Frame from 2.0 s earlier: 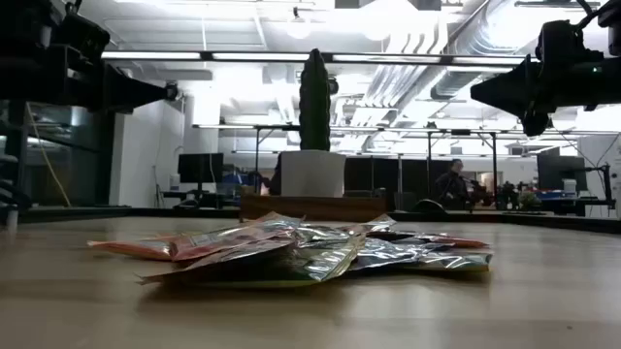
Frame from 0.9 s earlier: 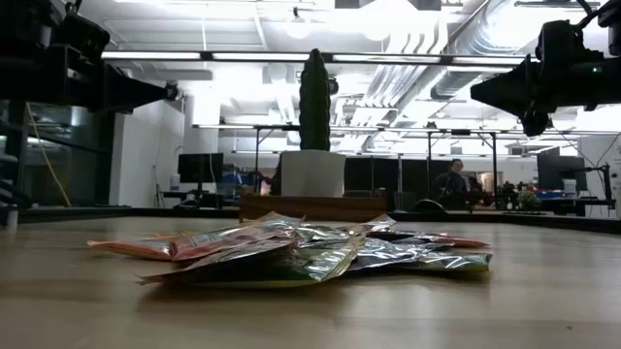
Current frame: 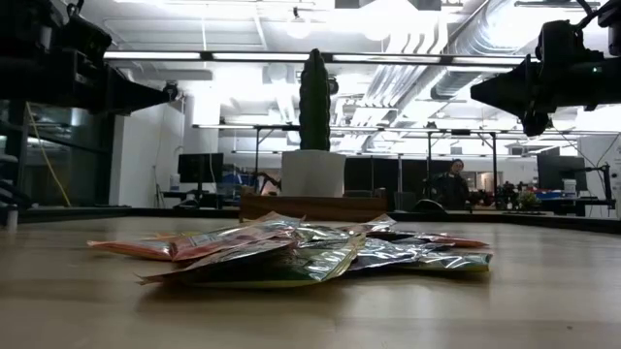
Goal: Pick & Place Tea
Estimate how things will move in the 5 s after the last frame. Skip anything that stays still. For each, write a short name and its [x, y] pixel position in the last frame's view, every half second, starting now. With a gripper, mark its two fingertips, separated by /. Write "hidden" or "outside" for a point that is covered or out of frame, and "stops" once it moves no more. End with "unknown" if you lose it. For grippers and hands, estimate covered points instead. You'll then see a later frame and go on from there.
pink tea packet: [239, 238] [239, 238] [239, 238] [239, 238] [239, 238] [239, 238] [239, 238] [239, 238] [238, 240] [241, 244] [250, 245]
robot's left gripper: [167, 83]/[167, 83] [168, 85]/[168, 85] [170, 82]/[168, 81] [188, 62]/[186, 59] [180, 67]/[174, 60] [160, 64]/[151, 54] [153, 82]/[140, 69] [239, 165]/[233, 157] [213, 175]/[210, 171] [216, 221]/[213, 221] [210, 229]/[207, 231]
robot's right gripper: [470, 93]/[470, 96] [470, 93]/[470, 96] [470, 93]/[470, 96] [471, 76]/[471, 80] [472, 13]/[471, 19] [419, 15]/[419, 19] [396, 40]/[396, 44] [402, 68]/[402, 69] [390, 68]/[390, 69] [380, 78]/[380, 79] [362, 128]/[372, 161]

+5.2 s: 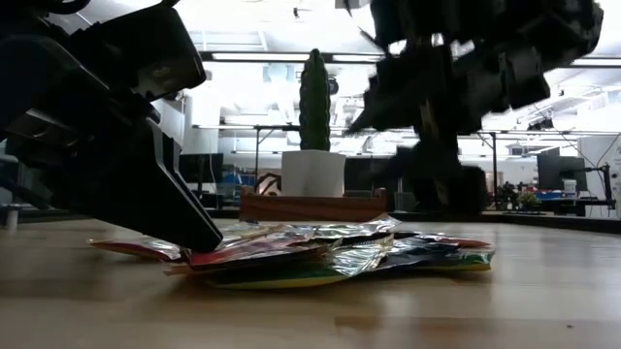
pink tea packet: [253, 245] [259, 244] [263, 244] [262, 242] [262, 240] [261, 240] [258, 238] [259, 206] [302, 117] [339, 87] [351, 118]
robot's left gripper: [210, 229]/[208, 231] [223, 220]/[221, 221] [224, 218]/[223, 220] [225, 217]/[224, 218] [225, 217]/[224, 218] [225, 217]/[224, 219] [224, 218]/[223, 220] [227, 173]/[223, 170] [210, 98]/[208, 90] [231, 95]/[231, 88] [233, 81]/[231, 66]
robot's right gripper: [347, 139]/[361, 181] [305, 165]/[325, 206] [304, 201]/[328, 236] [290, 214]/[315, 250] [273, 218]/[295, 249] [285, 220]/[294, 234] [290, 217]/[291, 217] [293, 185]/[294, 185] [322, 87]/[322, 87] [414, 72]/[414, 72] [396, 85]/[396, 85]

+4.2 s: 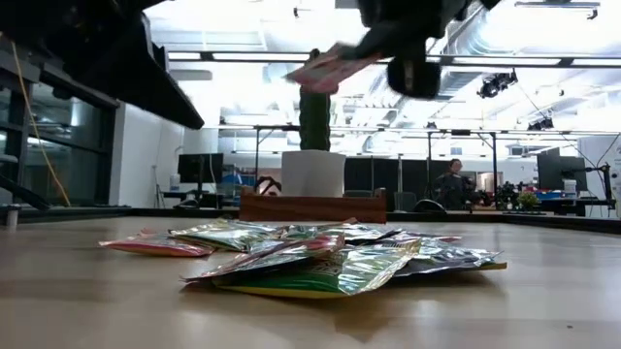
pink tea packet: [332, 68] [344, 99] [356, 131] [361, 158] [357, 170] [357, 179] [364, 185] [363, 197] [363, 202] stops
robot's left gripper: [206, 97]/[203, 92] [246, 92]/[243, 85] [215, 74]/[211, 55] [197, 87]/[193, 70] [196, 88]/[192, 70] [196, 88]/[191, 70] [195, 93]/[190, 75] [195, 92]/[189, 74] [193, 95]/[187, 78] [201, 92]/[197, 75] [255, 113]/[253, 94]
robot's right gripper: [359, 57]/[359, 57] [414, 68]/[414, 68] [382, 107]/[382, 107] [370, 152]/[370, 152] [365, 166]/[365, 166] [367, 167]/[367, 167] [372, 178]/[372, 178] [377, 177]/[375, 177] [381, 126]/[382, 127] [404, 121]/[404, 121] [437, 167]/[437, 167]

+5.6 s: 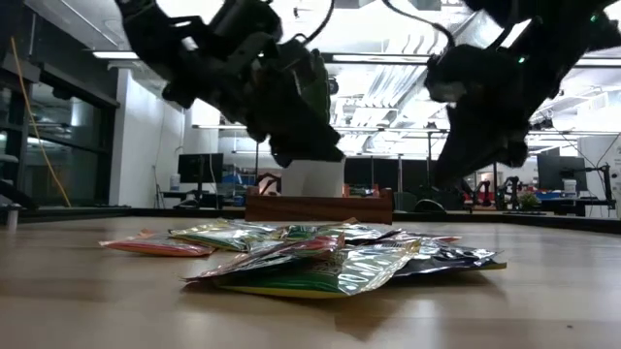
pink peach tea packet: [345, 231] [345, 231] [345, 231] [345, 231] [347, 231] [353, 234] [356, 235] [356, 235] [356, 235] [358, 228] [360, 222]
dark purple tea packet: [393, 238] [393, 238] [393, 238] [393, 238] [394, 238] [397, 238] [399, 238] [399, 238] [399, 238] [401, 232] [404, 226]
robot's left gripper: [347, 130]/[344, 110] [285, 190]/[272, 177] [299, 180]/[295, 178] [300, 177]/[300, 177] [294, 204]/[294, 204] [295, 238]/[295, 238] stops
robot's right gripper: [431, 188]/[431, 189] [425, 210]/[425, 210] [418, 204]/[418, 204] [415, 201]/[415, 201] [403, 193]/[403, 193] [380, 172]/[380, 172] [372, 183]/[387, 203] [366, 219]/[383, 239] [351, 219]/[368, 240] [355, 226]/[357, 228] [356, 215]/[356, 215]

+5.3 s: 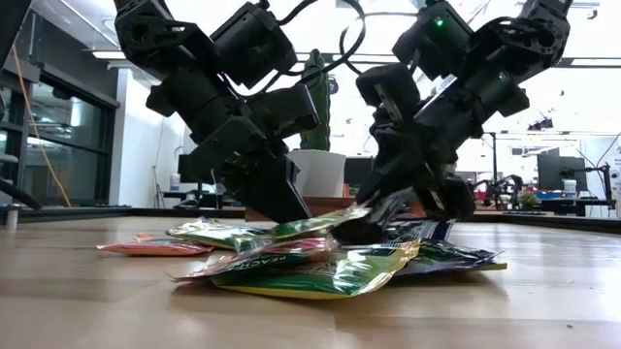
pink peach tea packet: [361, 218] [363, 202] [375, 202] [387, 205] [392, 203] [376, 193] [382, 185] [386, 183] [388, 180] [390, 178] [404, 127]
dark purple tea packet: [406, 223] [393, 206] [407, 204] [424, 208] [431, 208] [413, 202] [405, 205] [405, 215] [405, 225] [406, 235] [406, 235]
robot's left gripper: [299, 239]/[299, 239] [297, 241]/[297, 241] [304, 226]/[301, 225] [334, 178]/[325, 158] [337, 182]/[332, 164] [342, 173]/[337, 152] [348, 156]/[343, 137] [349, 142]/[349, 142] [350, 141]/[350, 141] [350, 141]/[350, 141] [374, 112]/[374, 112]
robot's right gripper: [358, 201]/[359, 201] [368, 172]/[368, 172] [379, 171]/[379, 171] [384, 175]/[384, 175] [392, 172]/[392, 173] [374, 161]/[374, 161] [379, 169]/[379, 169] [377, 169]/[377, 169] [377, 169]/[378, 169] [375, 155]/[378, 174] [395, 93]/[398, 118]

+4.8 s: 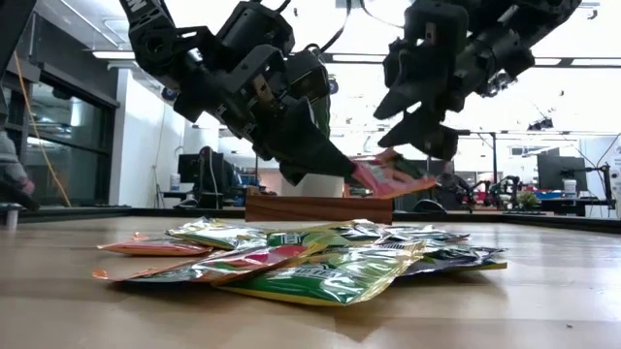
pink peach tea packet: [393, 174] [413, 69] [404, 24] [396, 10] [403, 7] [405, 11] [405, 15] [400, 62] [384, 120] [362, 168] [363, 182]
robot's left gripper: [358, 141]/[358, 141] [389, 62]/[389, 62] [388, 12]/[388, 12] [383, 5]/[383, 5] outside [392, 1]/[392, 1] [390, 9]/[393, 6] [330, 26]/[338, 18] [270, 29]/[268, 14] [241, 39]/[235, 20] [241, 38]/[234, 19]
robot's right gripper: [375, 117]/[379, 143] [432, 48]/[431, 76] outside/[423, 23] outside/[396, 7] outside/[395, 18] [403, 5]/[402, 9] [404, 13]/[404, 13] [414, 58]/[414, 58] [378, 116]/[378, 116] [362, 151]/[362, 151] [363, 168]/[363, 168]

